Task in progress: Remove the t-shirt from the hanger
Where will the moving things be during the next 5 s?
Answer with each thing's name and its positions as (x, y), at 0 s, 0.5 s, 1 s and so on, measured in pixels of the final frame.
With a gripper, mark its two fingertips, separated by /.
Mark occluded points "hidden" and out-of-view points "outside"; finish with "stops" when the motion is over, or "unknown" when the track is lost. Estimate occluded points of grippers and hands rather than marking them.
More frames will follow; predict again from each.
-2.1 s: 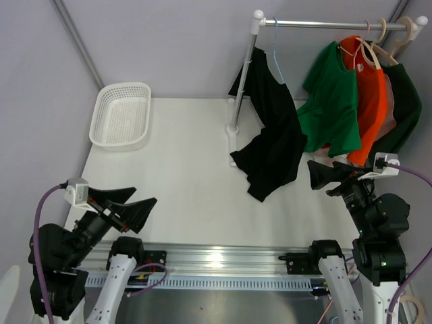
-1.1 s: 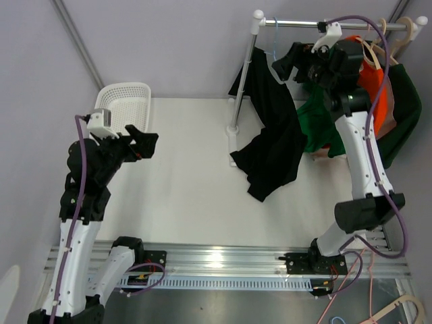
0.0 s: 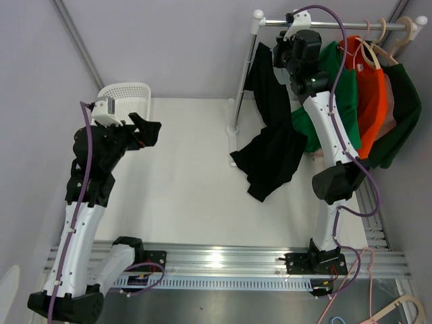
black t-shirt: (271, 134) (272, 135) (273, 152) (272, 162) (273, 161) (272, 167) (265, 182) (244, 162) (208, 122) (159, 94) (128, 95)
green t-shirt: (324, 109) (323, 110) (320, 112) (319, 113) (319, 113) (318, 114) stops
blue wire hanger: (277, 62) (291, 76) (307, 115) (306, 126) (305, 124) (301, 126) (288, 143) (289, 144) (283, 94) (282, 67) (274, 64)
robot's left gripper: (136, 125)/(159, 123) (144, 123)/(167, 124) (209, 160)/(228, 183) (248, 180)/(263, 207) (274, 187)/(284, 209) (283, 205)/(283, 205) (275, 236)/(275, 236) (232, 156)/(232, 156) (183, 46)/(183, 46) outside (63, 1)/(63, 1)
robot's right gripper: (274, 50)/(275, 50) (294, 36)/(294, 36) (323, 99)/(323, 99) (319, 109)/(319, 109) (317, 106)/(317, 106) (315, 101)/(315, 101) (284, 107)/(284, 107) (301, 113)/(301, 113) (276, 61)/(276, 61) (293, 28)/(293, 28) (273, 41)/(273, 41)

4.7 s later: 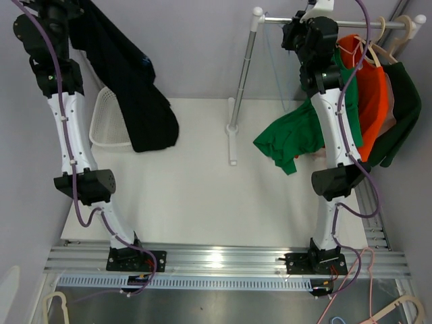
black t-shirt: (127, 81) (128, 104) (130, 117) (134, 121) (135, 122) (134, 122) (134, 126) (151, 133) (167, 139) (171, 142) (171, 142)
blue wire hanger: (281, 59) (269, 67) (267, 68) (271, 68) (269, 68) (265, 67) (262, 65) (263, 65) (265, 66) stops
white laundry basket: (121, 115) (119, 115) (118, 115) (117, 115) (116, 115) (116, 115) (117, 118) (133, 127) (149, 134) (155, 135) (156, 135)
robot's left gripper: outside (83, 39)/(83, 39) (91, 70)/(96, 64) (107, 95)/(125, 82) (120, 115)/(140, 106) (122, 127)/(142, 120) (146, 135)/(148, 135) (150, 141)/(152, 141) (177, 153)/(180, 152) (183, 142)/(203, 138) (150, 109)/(174, 109)
robot's right gripper: (285, 27)/(285, 27) (269, 44)/(269, 44) (251, 51)/(263, 51) (253, 57)/(273, 56) (265, 63)/(286, 63) (271, 67)/(292, 68) (274, 71)/(295, 71) (280, 70)/(301, 71) (294, 74)/(316, 77) (311, 73)/(334, 78) (331, 61)/(356, 68)

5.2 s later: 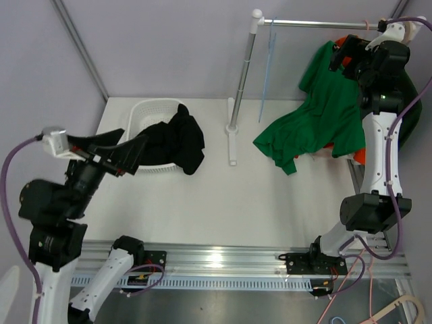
green t-shirt: (316, 116) (316, 116) (315, 116) (310, 114) (308, 108) (301, 133) (295, 144) (292, 154) (283, 181) (274, 180) (250, 154)
orange t-shirt: (362, 101) (360, 101) (359, 102) (353, 103) (349, 104) (345, 102) (344, 100) (343, 100) (342, 102) stops
pink wire hanger: (352, 61) (352, 61) (352, 61) (350, 57) (352, 50) (345, 94) (335, 104) (330, 108) (316, 125) (311, 129) (312, 109)
robot's left gripper: (125, 127)/(146, 132) (126, 114)/(148, 119) (132, 110)/(147, 106) (143, 108)/(162, 117) (162, 98)/(185, 110) (226, 125)/(248, 149) (274, 161)/(288, 192) (302, 185)/(302, 185) (286, 248)/(286, 248) (276, 198)/(276, 198) (240, 94)/(240, 94)
robot's right gripper: (333, 56)/(359, 63) (334, 53)/(358, 58) (344, 45)/(357, 48) (351, 45)/(351, 45) (356, 32)/(356, 32) (357, 86)/(357, 86) (340, 94)/(340, 94) (340, 96)/(340, 96) (326, 89)/(326, 89) (300, 119)/(300, 119) (319, 69)/(319, 69)

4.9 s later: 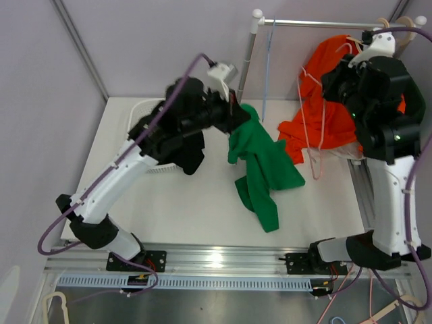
green t-shirt: (262, 163) (178, 99) (164, 109) (170, 127) (171, 131) stops
orange t-shirt: (342, 105) (342, 105) (342, 105) (342, 105) (342, 105) (342, 105) (342, 105) (342, 105) (340, 104) (327, 96) (325, 101)
pink wire hanger: (315, 113) (299, 80) (294, 62) (284, 62) (279, 68) (280, 69) (283, 68) stops
beige plastic hanger: (369, 53) (369, 53) (369, 53) (369, 53) (369, 53) (369, 53) (369, 53) (369, 53) (368, 52) (359, 51) (356, 53)
robot's left gripper: (248, 114)/(248, 114) outside (150, 36)/(150, 36) (142, 99)/(142, 99) (156, 128)/(156, 128) (147, 114)/(164, 99) (154, 101)/(174, 89) (168, 74)/(190, 66) (197, 65)/(220, 61) (203, 65)/(226, 63) (201, 66)/(224, 64)
robot's right gripper: (323, 76)/(323, 76) (306, 51)/(306, 51) (302, 27)/(302, 27) (291, 32)/(291, 32) (280, 44)/(280, 44) (278, 44)/(282, 44) (314, 47)/(332, 50) (353, 39)/(381, 47) (353, 46)/(382, 49) (357, 55)/(376, 57) (353, 53)/(362, 54)

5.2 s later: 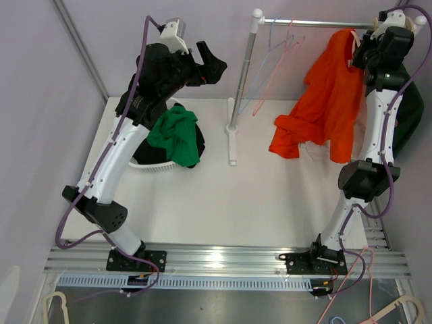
orange t-shirt: (324, 103) (321, 97) (316, 99) (309, 122) (302, 138) (299, 142) (296, 154) (288, 177) (275, 179) (234, 152) (180, 112)
beige plastic hanger: (355, 54) (351, 50) (344, 50) (338, 77) (335, 103) (332, 108) (328, 115) (319, 135) (306, 157) (311, 132) (309, 99)
robot's left gripper: (201, 66)/(225, 64) (204, 66)/(228, 65) (213, 70)/(238, 75) (230, 93)/(254, 109) (275, 174)/(284, 204) (286, 169)/(299, 197) (290, 188)/(290, 188) (286, 235)/(286, 235) (276, 193)/(276, 193) (225, 127)/(225, 127) (206, 60)/(206, 60)
robot's right gripper: (356, 53)/(358, 53) (348, 51)/(350, 51) (348, 43)/(350, 44) (330, 77)/(332, 78) (332, 101)/(333, 102) (332, 106)/(334, 107) (331, 109)/(332, 110) (321, 113)/(323, 114) (303, 135)/(305, 136) (313, 110)/(315, 110) (316, 58)/(318, 59)

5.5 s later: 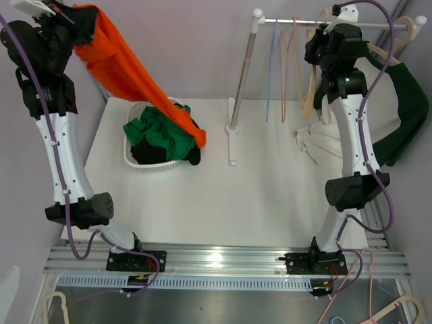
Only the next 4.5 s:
orange t-shirt: (130, 76) (156, 120) (159, 128) (165, 136) (164, 135) stops
pink wire hanger: (286, 67) (283, 69) (275, 70) (276, 70) (276, 70) (276, 69) (275, 68) (273, 67) (272, 66) (269, 65)
beige plastic hanger: (307, 67) (300, 64) (284, 67) (284, 69) (285, 68) (287, 68) (282, 67) (279, 66) (279, 66) (276, 65)
robot's left gripper: (96, 7)/(96, 7) (143, 63)/(143, 63) (152, 92)/(152, 92) (171, 128)/(171, 128) (162, 130)/(179, 118) (148, 105)/(167, 94) (165, 102)/(187, 101) (171, 113)/(193, 115) (171, 111)/(194, 114) (178, 113)/(201, 116)
robot's right gripper: (308, 45)/(310, 45) (297, 44)/(298, 44) (279, 51)/(281, 51) (280, 52)/(282, 52) (281, 52)/(285, 52) (299, 49)/(318, 51) (359, 51)/(390, 60) (383, 59)/(413, 69) (388, 54)/(412, 63) (376, 55)/(392, 61)

